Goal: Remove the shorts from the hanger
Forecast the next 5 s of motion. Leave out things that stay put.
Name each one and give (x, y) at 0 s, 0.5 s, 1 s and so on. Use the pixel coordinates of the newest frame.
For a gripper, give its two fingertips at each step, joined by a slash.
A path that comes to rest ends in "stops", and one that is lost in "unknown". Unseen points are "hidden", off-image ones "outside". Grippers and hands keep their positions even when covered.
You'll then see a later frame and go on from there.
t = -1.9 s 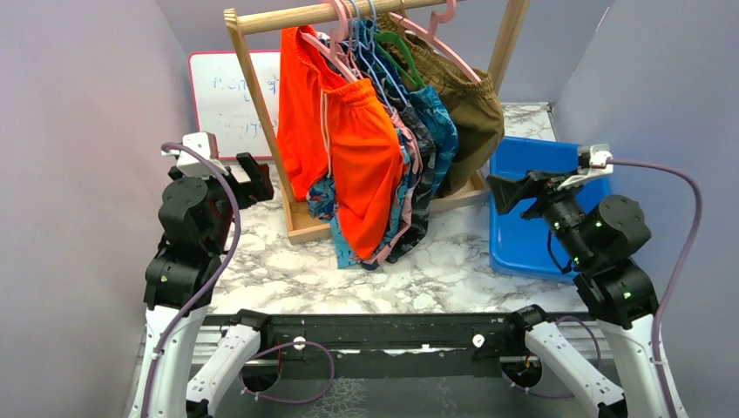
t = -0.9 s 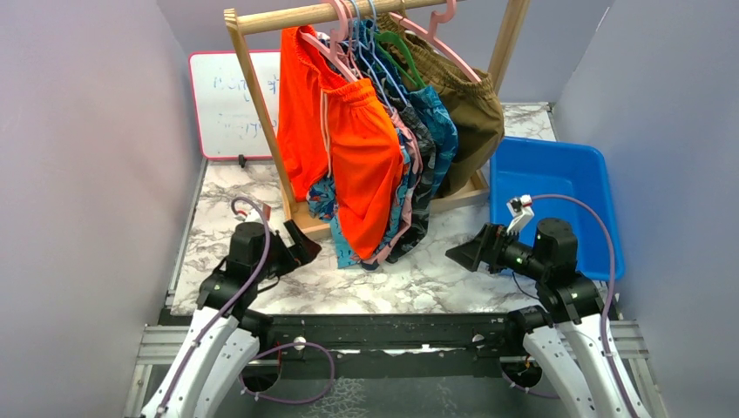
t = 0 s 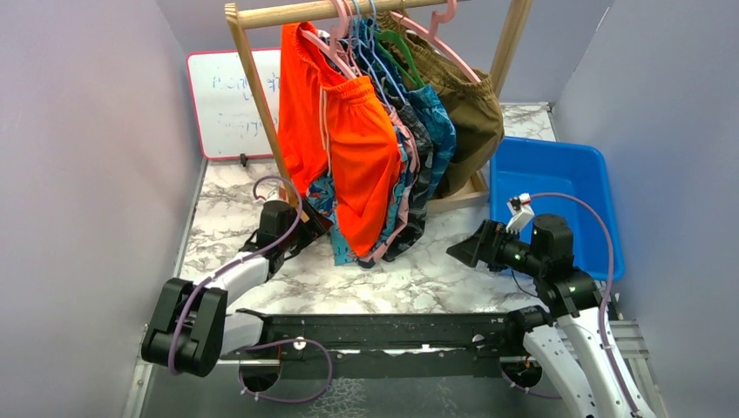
robot's left gripper: (310, 235)/(330, 221) (309, 223)/(329, 210) (302, 222)/(325, 208) (294, 223)/(319, 213) (289, 223)/(317, 217) stops
robot's right gripper: (449, 248)/(470, 252) (449, 247)/(470, 251) (456, 226)/(479, 226) (447, 227)/(459, 219) (462, 233)/(487, 250) (482, 233)/(506, 257) (451, 219)/(462, 213) (443, 203)/(452, 190) (448, 201)/(482, 198) (496, 199)/(529, 214) (466, 205)/(495, 209)

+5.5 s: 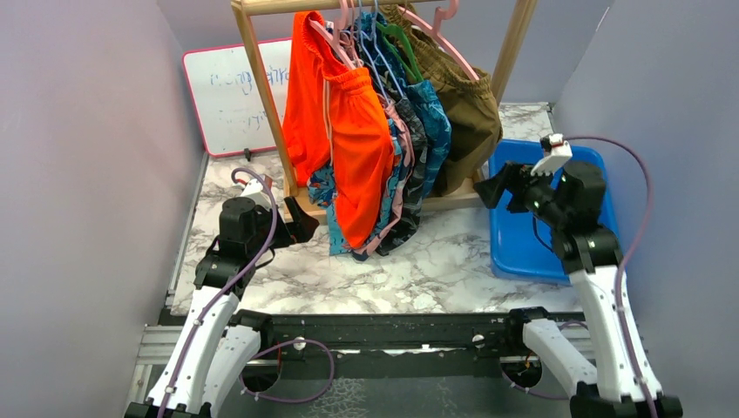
orange shorts: (339, 129) (339, 129) (339, 129) (339, 129) (337, 129) (332, 129) (330, 128) (329, 126) (330, 126) (351, 132) (374, 214)
pink plastic hanger: (336, 51) (336, 51) (336, 51) (336, 51) (335, 51) (334, 51) (331, 49) (322, 47) (326, 49) (346, 75) (367, 186)
robot's left gripper: (288, 225)/(317, 221) (288, 225)/(317, 221) (288, 224)/(317, 220) (288, 224)/(317, 220) (288, 224)/(317, 220) (288, 224)/(317, 220) (288, 225)/(317, 220) (288, 225)/(317, 220) (288, 224)/(317, 220) (279, 219)/(309, 216) (252, 219)/(282, 209)
robot's right gripper: (474, 185)/(502, 184) (401, 232)/(412, 217) (365, 186)/(385, 172) (362, 129)/(385, 118) (355, 126)/(372, 117) (334, 126)/(351, 117) (331, 107)/(349, 100) (342, 98)/(344, 98) (342, 96)/(344, 96) (380, 136)/(382, 135) (428, 230)/(428, 228)

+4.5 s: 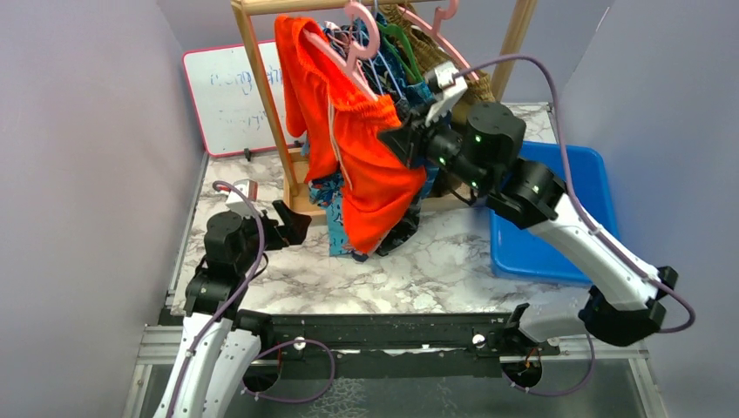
orange shorts: (351, 132) (374, 214) (386, 245) (394, 270) (392, 269) (392, 270) (395, 271) (397, 270) (397, 271) (395, 275) (392, 277)
pink plastic hanger: (346, 75) (367, 186) (367, 211) (363, 227) (348, 226) (351, 227) (369, 227) (383, 221) (368, 223) (353, 242) (342, 251)
robot's left gripper: (279, 220)/(309, 216) (253, 219)/(283, 209) (236, 200)/(269, 192) (283, 213)/(311, 213) (300, 228)/(316, 225) (298, 227)/(299, 227) (290, 219)/(291, 218) (301, 222)/(305, 220) (294, 228)/(316, 221) (306, 209)/(325, 212) (310, 204)/(328, 210)
robot's right gripper: (379, 134)/(381, 133) (427, 229)/(428, 227) (456, 232)/(457, 230) (416, 253)/(417, 251) (398, 254)/(398, 252) (401, 253)/(402, 251) (426, 259)/(427, 257) (435, 253)/(436, 252) (419, 252)/(420, 250) (400, 270)/(400, 269) (394, 273)/(395, 271)

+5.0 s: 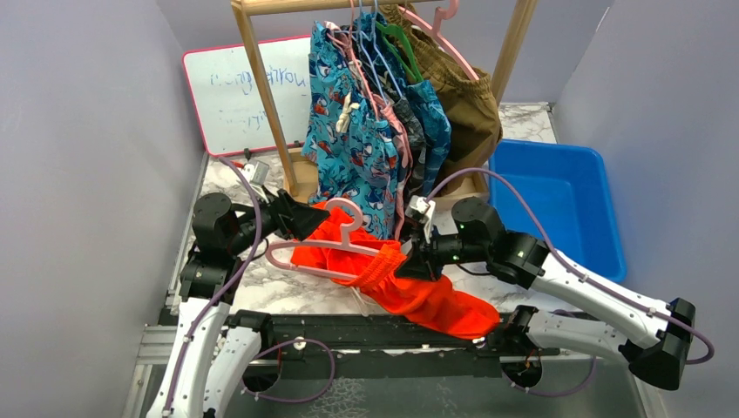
pink plastic hanger: (343, 251) (328, 251) (325, 250) (323, 243) (307, 240) (289, 237) (290, 237) (297, 237) (311, 240) (311, 239) (319, 231)
robot's left gripper: (310, 204)/(328, 210) (318, 209)/(334, 217) (337, 222)/(353, 229) (336, 220)/(340, 222) (317, 219)/(322, 221) (282, 214)/(287, 214) (275, 215)/(281, 215) (299, 214)/(304, 215) (319, 217)/(323, 219) (318, 216)/(322, 218) (303, 209)/(329, 220)
robot's right gripper: (395, 273)/(396, 271) (379, 268)/(380, 267) (379, 265)/(379, 264) (377, 260)/(378, 259) (386, 255)/(387, 254) (432, 228)/(432, 228) (430, 252)/(431, 252) (419, 246)/(439, 238) (397, 273)/(408, 256) (394, 274)/(394, 274) (397, 272)/(398, 272)

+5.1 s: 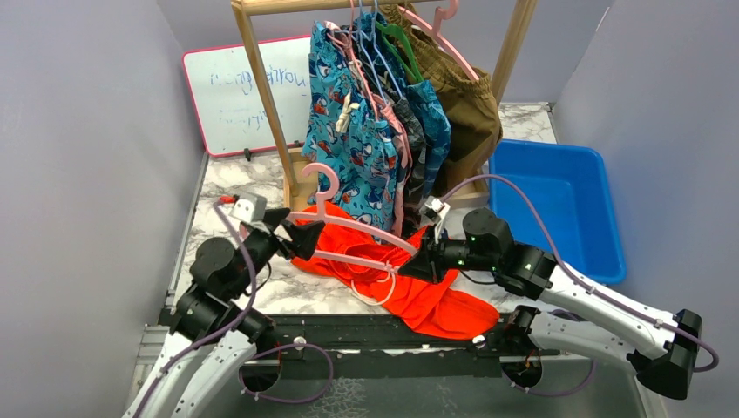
pink plastic hanger: (322, 227) (358, 179) (363, 141) (346, 96) (323, 70) (303, 63) (297, 65) stops
robot's left gripper: (290, 208)/(322, 220) (242, 215)/(276, 214) (241, 217)/(275, 212) (252, 215)/(287, 210) (257, 215)/(292, 211) (258, 215)/(294, 211) stops
robot's right gripper: (400, 269)/(400, 269) (422, 251)/(422, 250) (429, 215)/(429, 215) (400, 175)/(401, 175) (374, 149)/(375, 149) (346, 139)/(347, 139) (338, 144)/(343, 142) (363, 199)/(389, 182) (398, 263)/(423, 260) (368, 247)/(396, 261) (382, 243)/(404, 267)

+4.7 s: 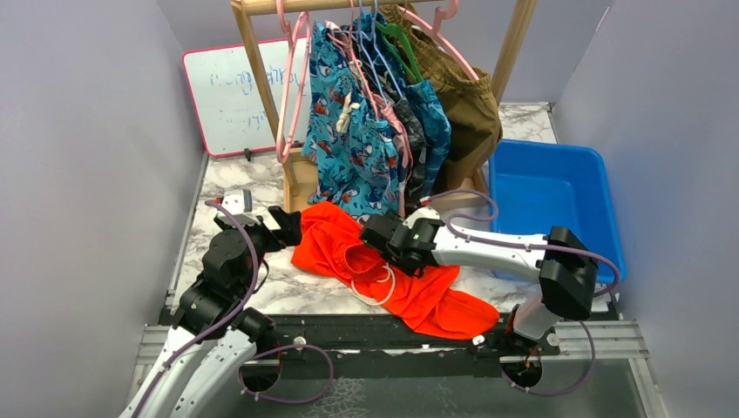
orange shorts: (395, 271) (395, 272) (399, 278) (405, 276) (411, 272) (412, 282) (413, 291) (407, 292) (401, 277) (436, 239) (473, 200)
robot's right gripper: (373, 242)/(399, 261) (381, 245)/(404, 268) (400, 269)/(404, 270) (407, 273)/(411, 273) (428, 227)/(431, 225) (426, 280)/(429, 279) (412, 295)/(445, 291) (410, 294)/(422, 292) (418, 263)/(422, 263) (476, 208)/(480, 208) (498, 158)/(504, 158)

